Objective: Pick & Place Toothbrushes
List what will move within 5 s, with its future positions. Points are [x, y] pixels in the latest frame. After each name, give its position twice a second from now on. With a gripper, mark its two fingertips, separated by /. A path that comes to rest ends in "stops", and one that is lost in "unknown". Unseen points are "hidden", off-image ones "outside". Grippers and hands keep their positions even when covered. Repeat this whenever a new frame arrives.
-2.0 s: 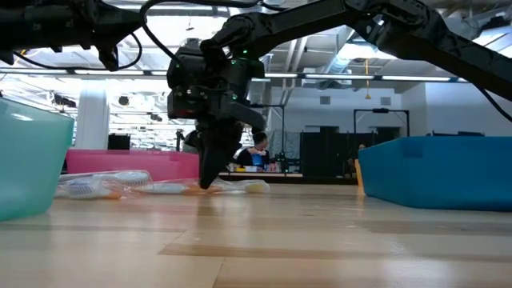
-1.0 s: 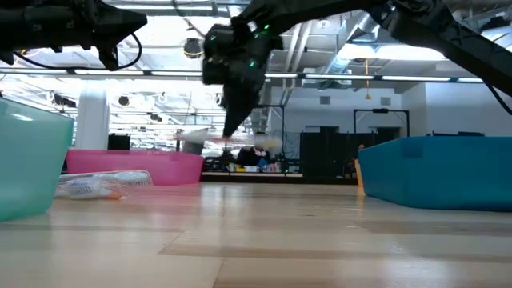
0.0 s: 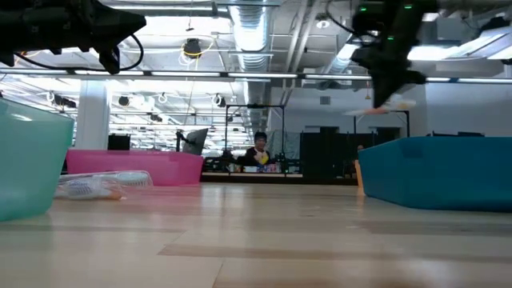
robot's left gripper: [146, 21]/[146, 21] [145, 21]/[145, 20] [145, 20]/[145, 20] [147, 24]/[147, 24] [147, 24]/[147, 24] [146, 22]/[145, 21] [144, 25]/[144, 25] [136, 16]/[136, 16] [130, 9]/[129, 9] outside outside
robot's right gripper: [371, 107]/[371, 107] [391, 142]/[391, 142] [384, 174]/[384, 174] [386, 155]/[393, 156] [364, 127]/[379, 131] [303, 63]/[310, 73] [242, 52]/[246, 67] [167, 78]/[165, 96] [94, 122]/[102, 131] [59, 149]/[72, 151] [64, 182]/[78, 179]

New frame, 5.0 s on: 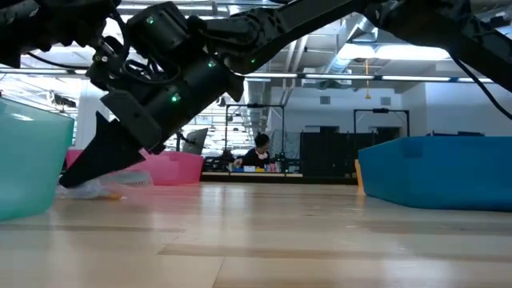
wrapped grey toothbrush: [98, 178] [99, 178] [99, 179] [99, 179] [99, 179] [97, 175] [96, 165] [100, 161] [105, 165] [121, 139] [139, 106]
wrapped orange and white toothbrush: [78, 191] [83, 191] [84, 191] [84, 191] [85, 190] [85, 187] [86, 177] [88, 186] [89, 189] stops
robot's left gripper: outside [123, 10]/[122, 10] [116, 2]/[116, 2] [115, 1]/[115, 0] [115, 1]/[115, 0] [115, 1]/[115, 0] [115, 1]/[115, 1] [115, 1]/[115, 1] [115, 1]/[115, 1] outside outside
robot's right gripper: [64, 182]/[78, 179] [76, 188]/[82, 187] [79, 187]/[82, 187] [82, 191]/[86, 190] [78, 189]/[83, 188] [76, 185]/[78, 185] [77, 165]/[79, 165] [85, 168]/[88, 168] [96, 172]/[98, 172] [116, 174]/[117, 174] [148, 111]/[149, 111]

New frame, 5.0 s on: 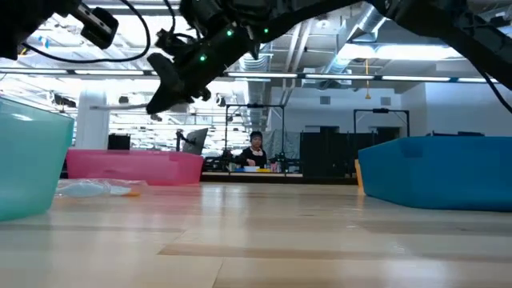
wrapped grey toothbrush: [139, 106] [152, 104] [152, 101] [131, 96] [116, 95] [120, 99] [120, 98] [120, 98] [120, 95] [130, 112] [130, 126]
robot's left gripper: outside outside [135, 4]/[135, 4] [119, 49]/[119, 49] [86, 95]/[77, 89] [116, 107]/[97, 100] [112, 118]/[92, 113] [104, 119]/[101, 118] [106, 111]/[105, 110] [117, 123]/[117, 123] [101, 135]/[100, 136]
robot's right gripper: [148, 111]/[149, 111] [166, 89]/[167, 89] [171, 118]/[172, 118] [160, 119]/[161, 119] [132, 99]/[133, 99] [138, 102]/[139, 102] [136, 101]/[137, 101] [136, 101]/[137, 101] [134, 100]/[147, 97] [152, 86]/[173, 75] [165, 69]/[181, 67]

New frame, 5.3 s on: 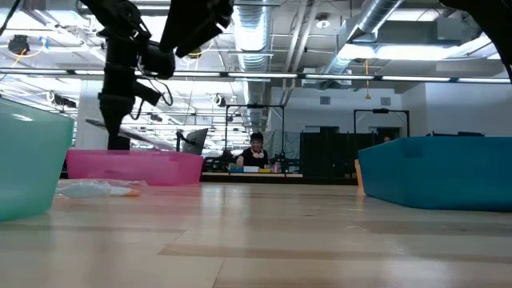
wrapped grey toothbrush: [130, 135] [131, 141] [132, 149] hidden hidden hidden hidden hidden hidden hidden hidden
robot's left gripper: [113, 138]/[113, 138] [120, 143]/[120, 143] [120, 163]/[120, 163] [137, 148]/[136, 149] [164, 95]/[168, 90] [182, 65]/[181, 48] [174, 72]/[165, 47] [129, 104]/[114, 75] [109, 142]/[94, 131] [89, 177]/[71, 180] [93, 184]/[75, 190]
robot's right gripper: [163, 53]/[178, 57] [192, 81]/[204, 87] outside outside outside outside outside outside outside/[221, 26] stops

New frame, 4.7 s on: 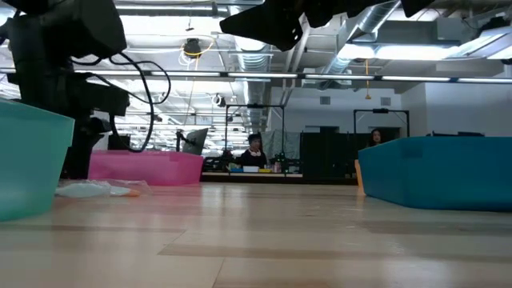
wrapped orange and white toothbrush: [90, 190] [90, 190] [90, 190] [90, 190] [93, 188] [104, 177] [134, 101] hidden hidden hidden hidden
robot's left gripper: [82, 188]/[62, 194] [109, 174]/[97, 182] [94, 146]/[75, 140] [80, 179]/[57, 181] [95, 187]/[81, 194] [112, 175]/[112, 175] [144, 95]/[144, 95] outside outside outside outside
robot's right gripper: outside/[222, 26] outside/[222, 26] outside/[221, 25] outside/[221, 25] outside/[221, 25] outside/[220, 27] outside/[219, 25] outside outside outside outside

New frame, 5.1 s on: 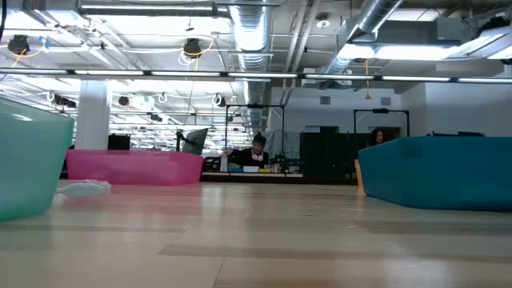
wrapped orange and white toothbrush: hidden hidden hidden hidden hidden hidden hidden hidden [197, 2] [247, 39] [298, 86]
robot's right gripper: outside outside outside outside outside outside outside outside outside [222, 30]/[223, 31] [311, 93]/[313, 93]

